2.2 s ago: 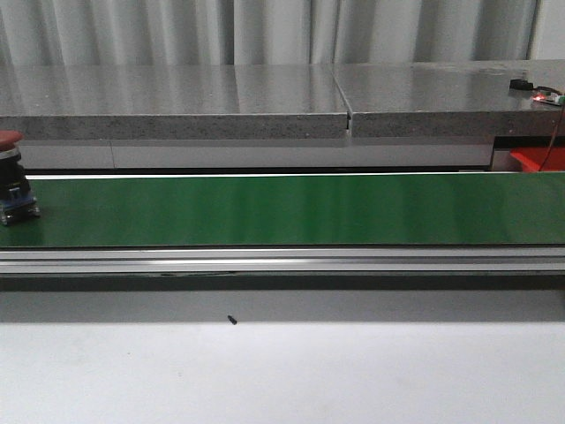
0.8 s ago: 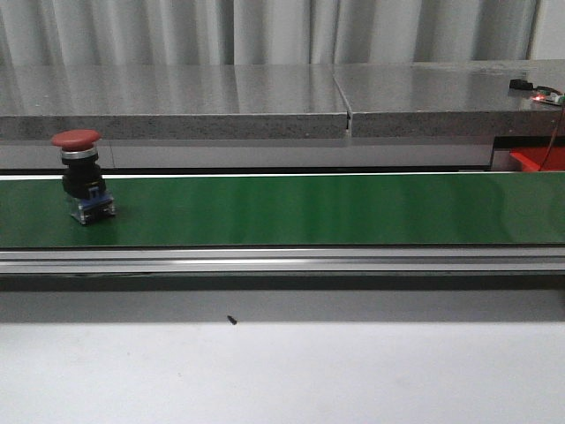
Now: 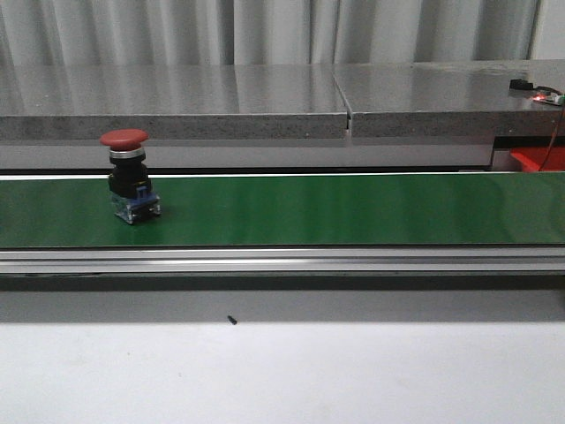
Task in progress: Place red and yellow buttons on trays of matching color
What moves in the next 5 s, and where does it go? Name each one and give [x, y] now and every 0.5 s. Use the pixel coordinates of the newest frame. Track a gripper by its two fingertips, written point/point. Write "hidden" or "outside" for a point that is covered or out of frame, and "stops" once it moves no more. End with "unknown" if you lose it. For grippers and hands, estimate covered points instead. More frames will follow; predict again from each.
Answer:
red push button: [132, 176] [159, 175] [187, 175] [215, 174] [244, 174] [268, 160] hidden hidden hidden hidden hidden
red push button: hidden hidden hidden hidden [18, 181] [45, 181] [75, 181] [105, 180] [133, 179] [159, 179] [187, 179]
robot's right gripper: outside outside [359, 50]/[405, 46] [236, 116]/[286, 105] [229, 136]/[272, 128] [248, 123]/[280, 119] [426, 11]/[456, 13] outside outside outside outside

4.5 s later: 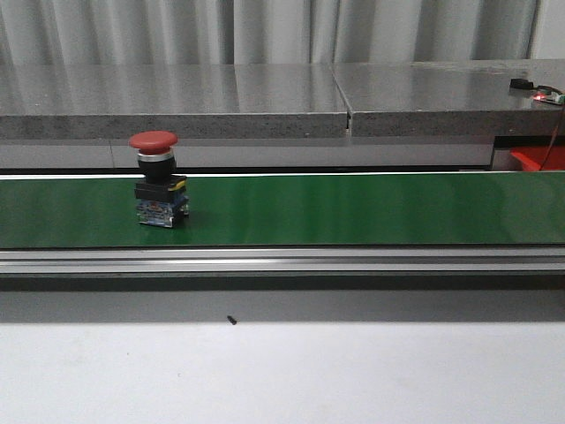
red push button: [159, 179] [187, 179] [215, 178] [245, 178] [277, 178] [309, 178] [341, 177] [376, 167] [435, 121] [494, 74] hidden
robot's right gripper: outside outside outside outside outside [467, 175]/[515, 169] [382, 167]/[420, 162] [350, 134]/[381, 131] [358, 123]/[380, 121] [450, 27]/[476, 28] outside

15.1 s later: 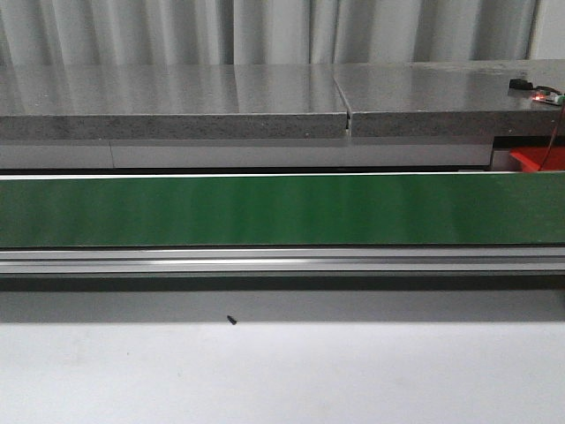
yellow push button: hidden hidden hidden hidden hidden hidden hidden [3, 197] [15, 189] [37, 187] [63, 186]

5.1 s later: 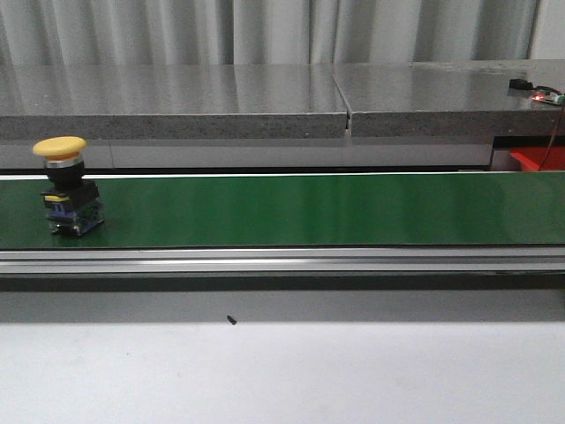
yellow push button: [68, 186] [99, 186] [129, 185] [159, 185] [190, 185] [219, 185] [248, 185] [278, 184] [308, 165] [398, 92] [526, 63]
yellow push button: hidden hidden hidden hidden hidden hidden [1, 199] [9, 184] [33, 183] [60, 183] [83, 182]
robot's right gripper: outside outside outside outside outside outside [374, 45]/[429, 42] [283, 147]/[332, 135] [282, 151]/[312, 143] [382, 48]/[414, 46] [553, 40]/outside

